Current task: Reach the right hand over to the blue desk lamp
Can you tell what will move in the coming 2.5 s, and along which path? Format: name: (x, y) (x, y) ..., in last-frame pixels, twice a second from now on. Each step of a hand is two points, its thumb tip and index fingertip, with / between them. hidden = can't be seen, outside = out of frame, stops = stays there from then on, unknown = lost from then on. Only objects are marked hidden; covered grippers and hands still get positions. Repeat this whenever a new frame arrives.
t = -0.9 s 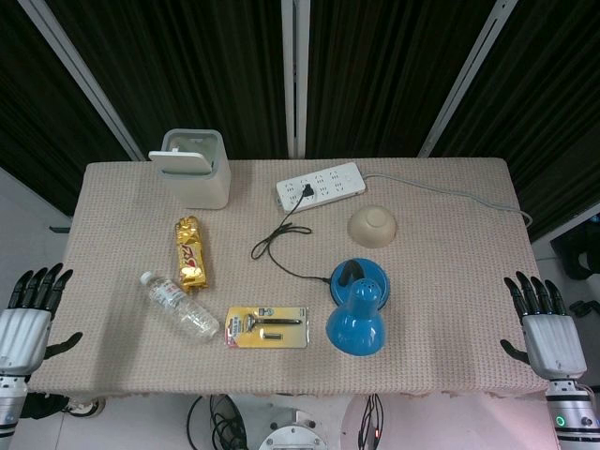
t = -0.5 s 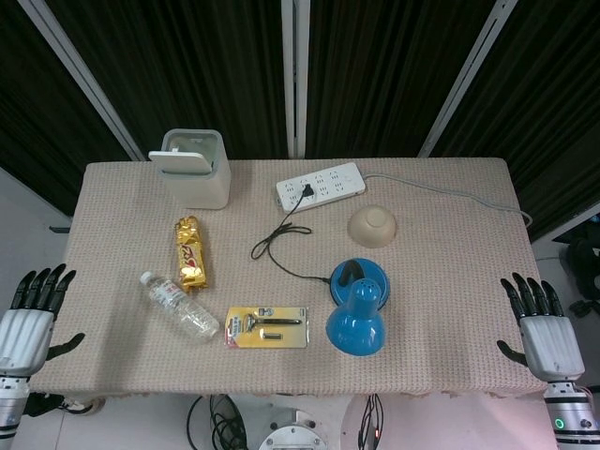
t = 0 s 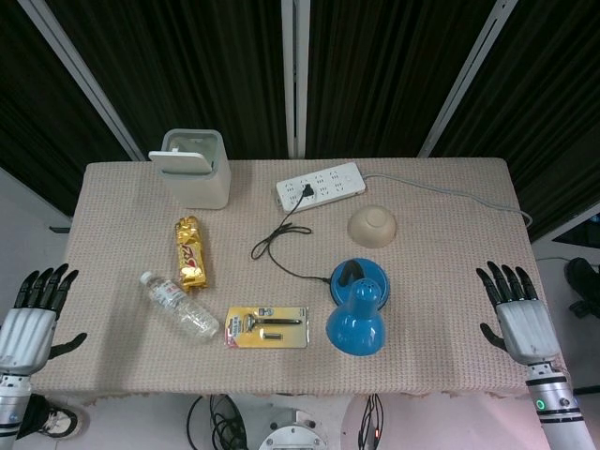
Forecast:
right robot hand: (482, 325)/(477, 269) (423, 298)/(404, 268) (384, 279)/(384, 262) (380, 285)/(377, 265) stops

